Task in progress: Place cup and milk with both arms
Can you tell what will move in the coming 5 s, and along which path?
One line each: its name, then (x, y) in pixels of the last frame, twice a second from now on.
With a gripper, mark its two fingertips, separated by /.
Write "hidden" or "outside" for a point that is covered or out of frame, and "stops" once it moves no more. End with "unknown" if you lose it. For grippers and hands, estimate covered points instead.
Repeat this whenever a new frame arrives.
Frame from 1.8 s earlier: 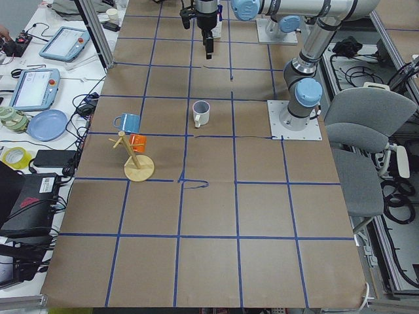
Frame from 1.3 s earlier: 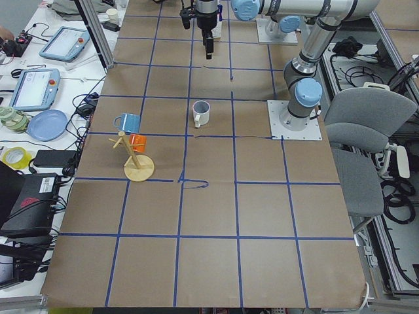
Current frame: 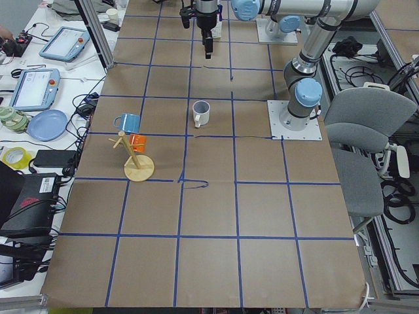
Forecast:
white mug: (201, 113) (201, 113) (201, 113) (201, 113) (201, 113) (201, 113) (201, 113) (201, 113) (196, 110) (192, 107) (183, 89)
robot's left gripper: (209, 59)/(206, 46) (202, 58)/(200, 45) (201, 58)/(199, 44) (200, 63)/(198, 48) (203, 93)/(197, 79) (206, 109)/(199, 95) (207, 120)/(200, 106) (207, 124)/(200, 111) (205, 120)/(204, 118) (194, 106)/(194, 105) (185, 78)/(185, 77)
robot's right gripper: outside outside outside outside outside outside outside outside outside (201, 1)/outside outside

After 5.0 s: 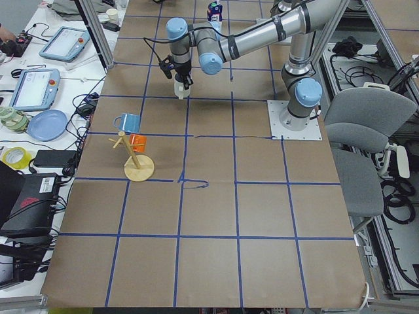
white mug: (182, 88) (182, 65) (185, 61) stops
blue and white milk carton: (215, 21) (215, 21) (215, 21) hidden hidden hidden hidden (184, 40) stops
robot's left gripper: (185, 77)/(185, 76) (188, 67)/(187, 67) (190, 63)/(189, 63) (192, 63)/(191, 61) (188, 61)/(181, 51) (180, 58)/(175, 46) (182, 58)/(177, 45) (188, 57)/(184, 45) (193, 63)/(191, 50) (194, 58)/(193, 45) (200, 55)/(199, 41)
robot's right gripper: (208, 0)/outside (214, 11)/(210, 3) (214, 16)/(210, 9) (212, 14)/(210, 11) (205, 11)/(205, 8) (189, 18)/(189, 15) (183, 31)/(183, 28) (185, 36)/(185, 33) (185, 37)/(185, 32) (183, 28)/(184, 20) (194, 3)/outside

